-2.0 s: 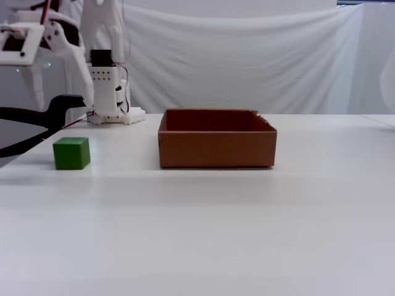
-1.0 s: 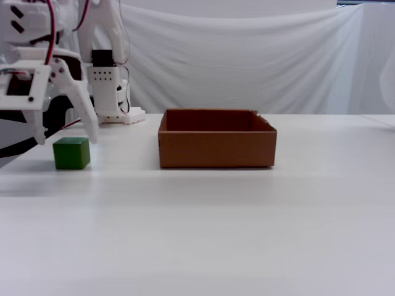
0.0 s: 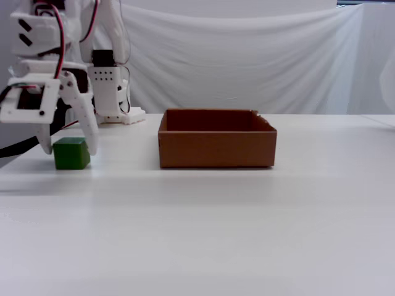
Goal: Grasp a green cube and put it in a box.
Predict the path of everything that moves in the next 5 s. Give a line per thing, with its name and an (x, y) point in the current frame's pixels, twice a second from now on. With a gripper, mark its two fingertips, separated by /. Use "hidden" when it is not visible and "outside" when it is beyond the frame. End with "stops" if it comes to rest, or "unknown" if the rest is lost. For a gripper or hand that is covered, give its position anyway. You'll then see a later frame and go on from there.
green cube: (72, 153) (69, 153) (70, 153) (68, 141) (99, 113) (159, 101) (201, 118) (208, 127) (207, 132) (207, 138) (207, 139)
white robot gripper: (49, 153)/(93, 154) (51, 155)/(85, 157) (52, 155)/(85, 157) (50, 143)/(84, 145) (82, 116)/(118, 116) (145, 104)/(176, 103) (186, 121)/(216, 120) (169, 113)/(203, 111) (140, 99)/(178, 93) (110, 84)/(153, 76) (86, 97)/(123, 93)

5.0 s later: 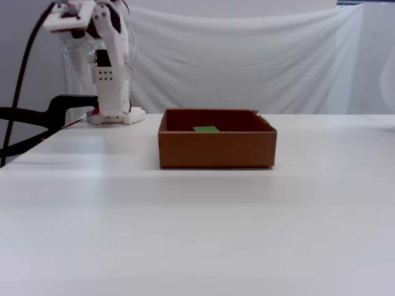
white robot gripper: (86, 97)/(123, 93) (92, 114)/(121, 112) (94, 125)/(118, 123) (94, 125)/(116, 124) (94, 124)/(118, 122) stops

